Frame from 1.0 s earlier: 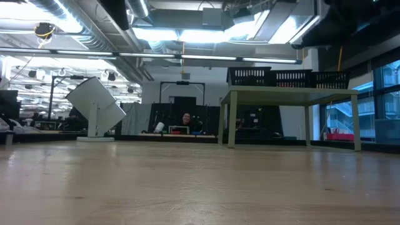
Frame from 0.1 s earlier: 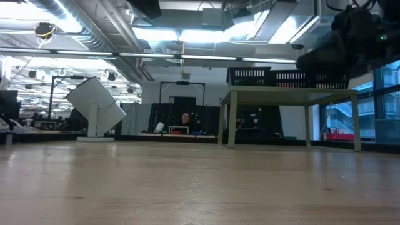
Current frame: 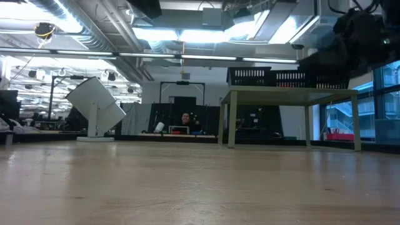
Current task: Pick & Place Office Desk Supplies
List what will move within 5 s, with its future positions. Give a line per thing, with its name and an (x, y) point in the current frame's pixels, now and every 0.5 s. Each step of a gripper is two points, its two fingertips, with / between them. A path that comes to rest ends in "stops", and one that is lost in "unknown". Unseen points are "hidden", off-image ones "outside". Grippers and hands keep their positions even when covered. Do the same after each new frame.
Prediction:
robot's left gripper: (155, 18)/(159, 16) (160, 16)/(165, 14) (145, 36)/(149, 33) (147, 2)/outside (147, 48)/(145, 42) (141, 51)/(138, 45) (138, 60)/(137, 55) (131, 59)/(130, 54) (125, 79)/(126, 75) (127, 71)/(126, 66) (126, 72)/(124, 68)
robot's right gripper: (298, 61)/(297, 66) (304, 66)/(301, 72) (303, 75)/(301, 79) stops

